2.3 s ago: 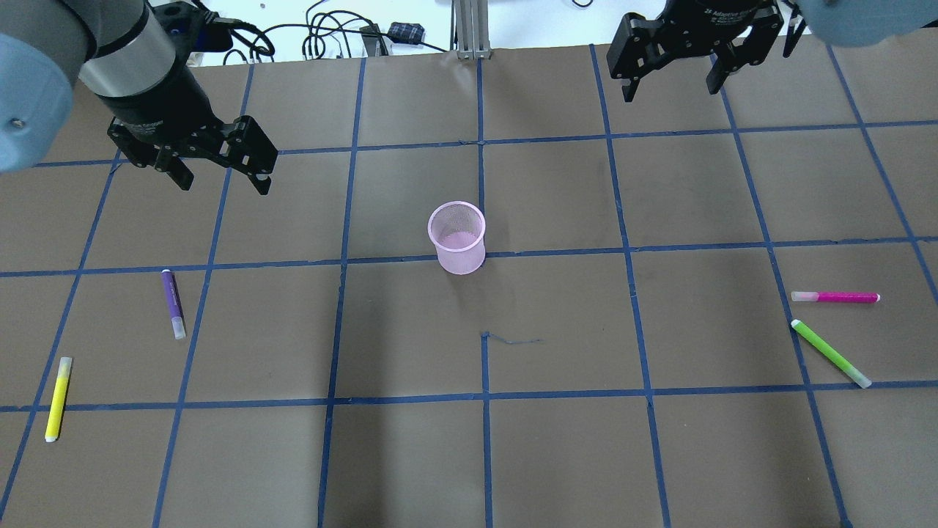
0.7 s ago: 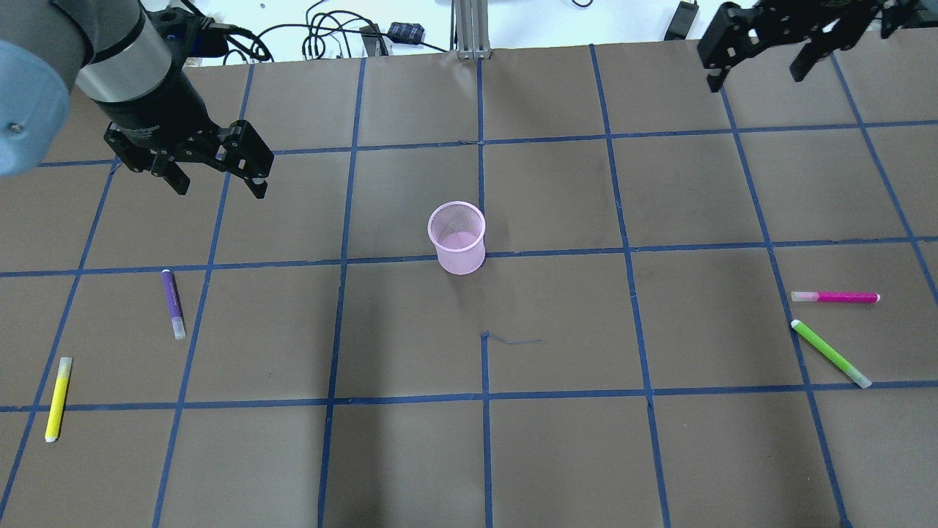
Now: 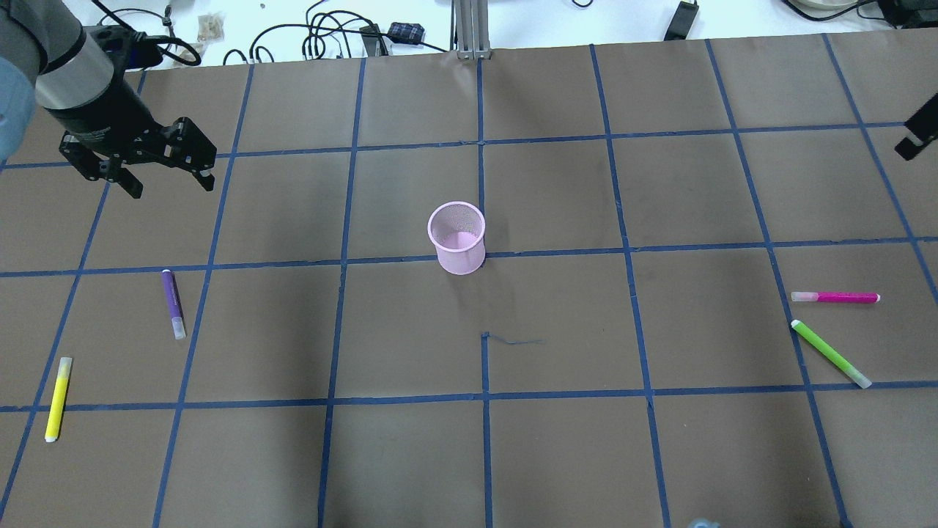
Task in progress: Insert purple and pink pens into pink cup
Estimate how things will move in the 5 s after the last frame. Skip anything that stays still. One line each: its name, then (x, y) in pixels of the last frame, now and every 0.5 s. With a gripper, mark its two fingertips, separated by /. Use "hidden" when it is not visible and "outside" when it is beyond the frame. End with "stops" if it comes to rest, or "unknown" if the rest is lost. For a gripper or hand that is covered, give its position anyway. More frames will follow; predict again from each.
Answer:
purple pen: (173, 304) (173, 304) (173, 304) (173, 304) (173, 304) (173, 304) (173, 304) (173, 304) (173, 304) (165, 290) (154, 273)
pink pen: (835, 296) (835, 296) (835, 296) (835, 296) (835, 296) (835, 296) (836, 296) (836, 293) (837, 291) (790, 264) (727, 229)
robot's left gripper: (145, 194)/(211, 187) (120, 217)/(181, 204) (110, 245)/(166, 227) (117, 250)/(170, 233) (126, 264)/(176, 246) (140, 271)/(183, 256) (152, 275)/(182, 264) (156, 276)/(183, 266) (160, 276)/(181, 268) (164, 278)/(182, 272) (163, 267)/(172, 264)
robot's right gripper: (903, 152)/outside outside (935, 288)/(928, 241) (900, 290)/(890, 240) (876, 303)/(864, 256) (865, 310)/(851, 265) (860, 312)/(847, 271) (853, 306)/(845, 280) (850, 296)/(848, 287) (857, 270)/(855, 261) (804, 216)/(803, 206)

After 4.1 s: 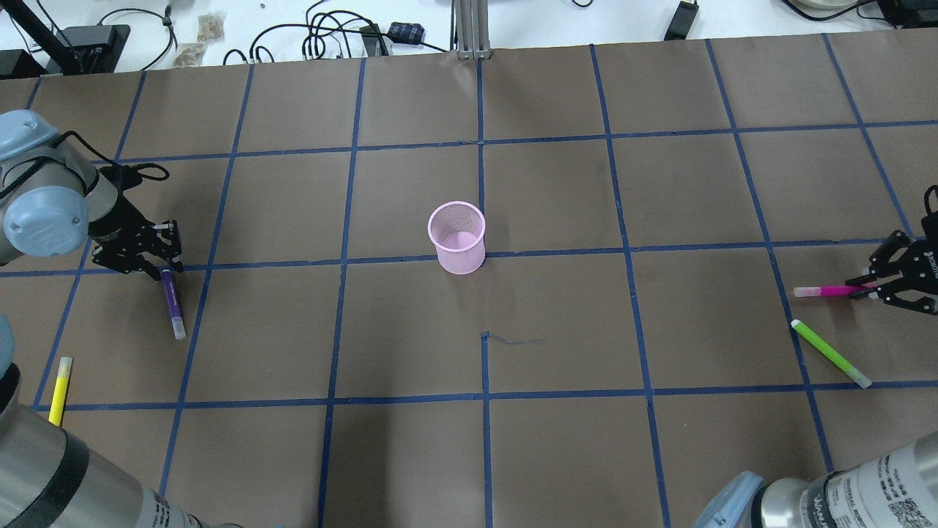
purple pen: (173, 304) (162, 286) (152, 269) (141, 251) (155, 238) (169, 225) (177, 219) (178, 220) (179, 220) (219, 202) (272, 177)
pink pen: (837, 290) (774, 255) (712, 221) (649, 186) hidden hidden hidden hidden hidden hidden hidden
robot's left gripper: (161, 277)/(181, 269) (169, 277)/(178, 273) (159, 260)/(168, 257) (133, 222)/(142, 218) (146, 189)/(157, 186) (159, 183)/(169, 180) (164, 185)/(174, 182) (165, 186)/(175, 182) (166, 186)/(176, 182) (168, 183)/(178, 179) (225, 145)/(235, 141)
robot's right gripper: (852, 294)/(850, 285) (851, 256)/(849, 247) (784, 207)/(783, 197) (674, 187)/(673, 177) (594, 176)/(594, 166) (535, 180)/(534, 170) (503, 202)/(501, 192) (486, 215)/(483, 205) (483, 227)/(476, 202) (489, 208)/(474, 154) (540, 171)/(538, 111)

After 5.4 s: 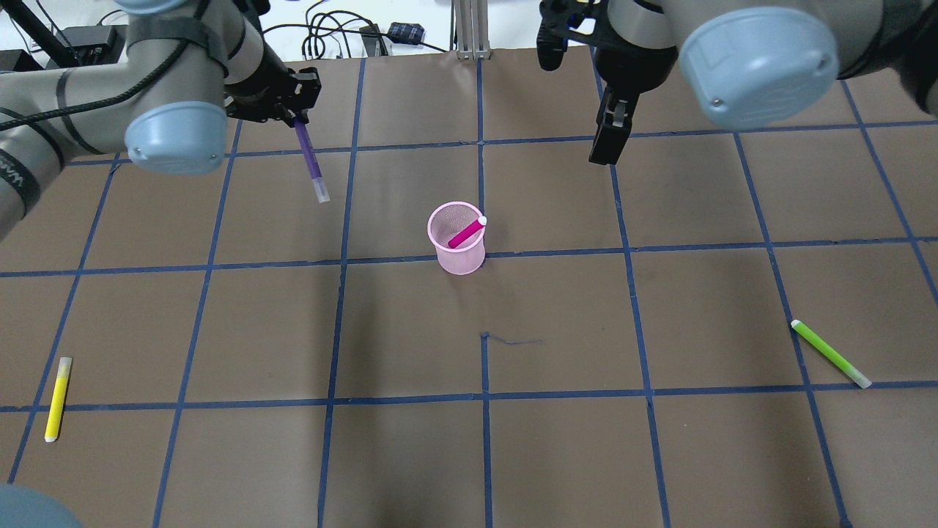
purple pen: (311, 160) (375, 171) (423, 179) (438, 185) (444, 197) (446, 206) (447, 212) (452, 227) stops
robot's left gripper: (297, 121)/(307, 118) (377, 123)/(387, 119) (406, 139)/(416, 136) (420, 144)/(430, 141) (424, 160)/(434, 156) (427, 167)/(437, 163) (429, 174)/(438, 170) (424, 177)/(446, 170) (407, 173)/(455, 158) (370, 151)/(426, 137) (281, 150)/(343, 143)
robot's right gripper: (597, 158)/(613, 99) (606, 129)/(666, 91) (602, 115)/(680, 108) (598, 116)/(676, 129) stops

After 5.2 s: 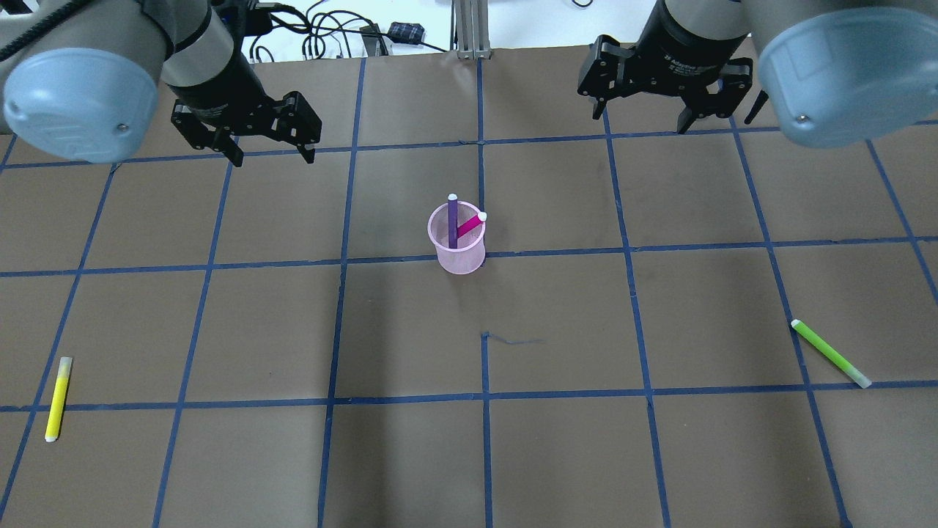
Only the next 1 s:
robot's left gripper: (248, 160)/(313, 157) (218, 178)/(288, 175) (198, 192)/(272, 190)

